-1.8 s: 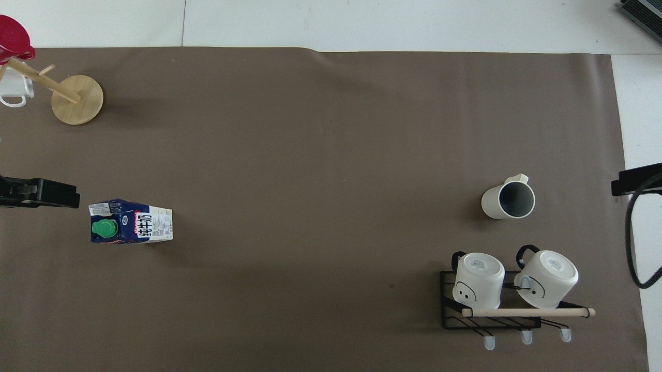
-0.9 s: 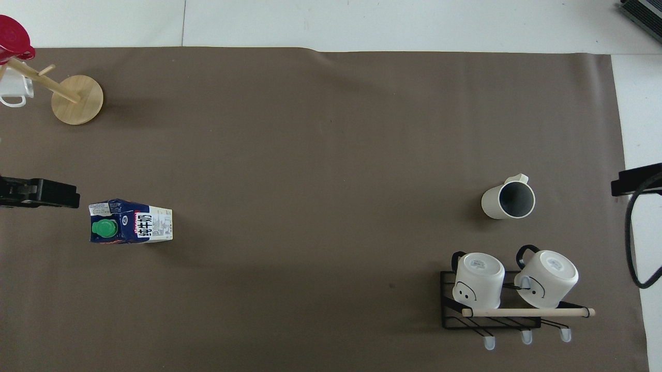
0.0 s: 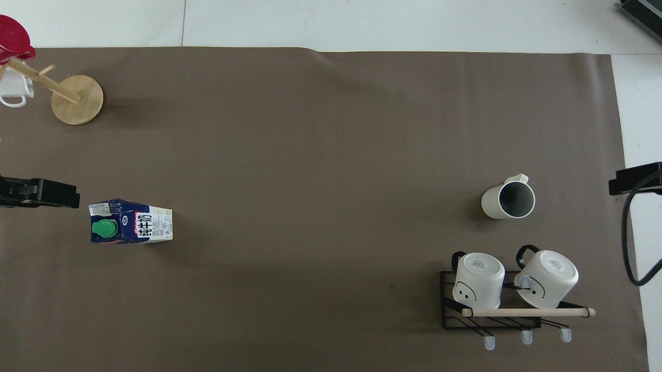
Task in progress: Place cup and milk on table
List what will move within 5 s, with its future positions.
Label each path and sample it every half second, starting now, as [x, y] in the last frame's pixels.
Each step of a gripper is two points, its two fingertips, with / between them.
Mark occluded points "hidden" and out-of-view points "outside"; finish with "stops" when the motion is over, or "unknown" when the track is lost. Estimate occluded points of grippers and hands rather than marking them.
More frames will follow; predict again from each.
white cup with dark interior: [508, 199] [508, 199] [508, 199] [508, 199] [508, 199] [508, 199] [508, 199] [508, 199] [508, 199] [507, 188] [493, 176]
robot's left gripper: [72, 200]/[12, 200] [72, 200]/[12, 200] [71, 199]/[11, 200] [72, 200]/[11, 200] [86, 215]/[28, 215] [108, 214]/[56, 214] [127, 214]/[80, 214] [137, 218]/[92, 217] [137, 218]/[92, 217] [137, 218]/[92, 217] [134, 218]/[98, 217]
robot's right gripper: outside/[614, 187] outside/[614, 187] [661, 183]/[601, 181] [593, 169]/[543, 169] [542, 168]/[500, 167] [527, 186]/[488, 184] [517, 194]/[478, 193] [513, 194]/[476, 194] [500, 195]/[486, 195] [492, 184]/[490, 183] [478, 169]/[476, 168]

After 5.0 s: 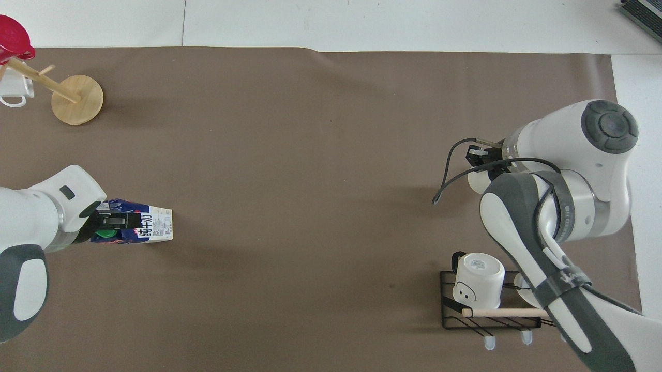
blue and white milk carton: [130, 222] [129, 221] [126, 220] [112, 213] [84, 201] [81, 199] [106, 202] [163, 210] [207, 216] [250, 214] [279, 209]
white cup with dark interior: [494, 176] [439, 190] [408, 198] hidden hidden hidden [363, 203] stops
robot's left gripper: [134, 218]/[98, 217] [129, 218]/[102, 217] [119, 214]/[93, 213] [101, 206]/[75, 206] [74, 197]/[46, 197] [72, 193]/[44, 194] [93, 196]/[66, 198] [157, 202]/[131, 206] [216, 214]/[193, 217] [263, 206]/[242, 209] [285, 202]/[266, 204]
robot's right gripper: [479, 169]/[477, 168] [423, 181]/[421, 180] [382, 197]/[380, 197] [356, 197]/[354, 196] [351, 200]/[349, 199] [361, 203]/[340, 195] [402, 194]/[362, 180] [464, 192]/[418, 181] [553, 211]/[501, 202] [624, 223]/[573, 216] [657, 184]/[601, 179]

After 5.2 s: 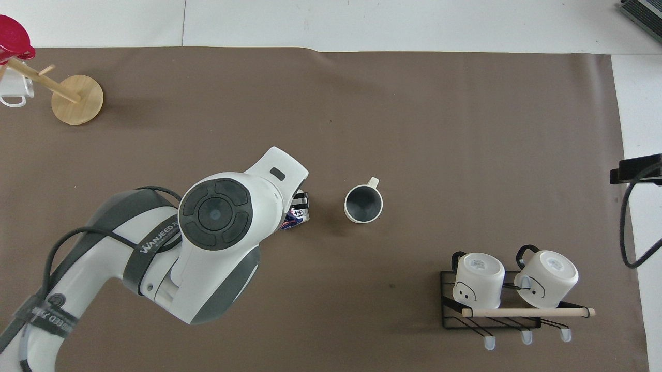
robot's left gripper: [286, 201]/[266, 204] [290, 205]/[269, 207] [301, 204]/[258, 209] [296, 202]/[249, 208] [243, 190]/[190, 197] [133, 172]/[73, 177] [111, 171]/[51, 178] [66, 174]/[4, 177] [77, 175]/[15, 177] stops
robot's right gripper: outside/[622, 177] outside/[615, 186] outside/[607, 189] outside/[607, 199] outside/[606, 203] outside/[606, 204] outside/[606, 205] outside/[600, 202] [651, 193]/[591, 192] stops

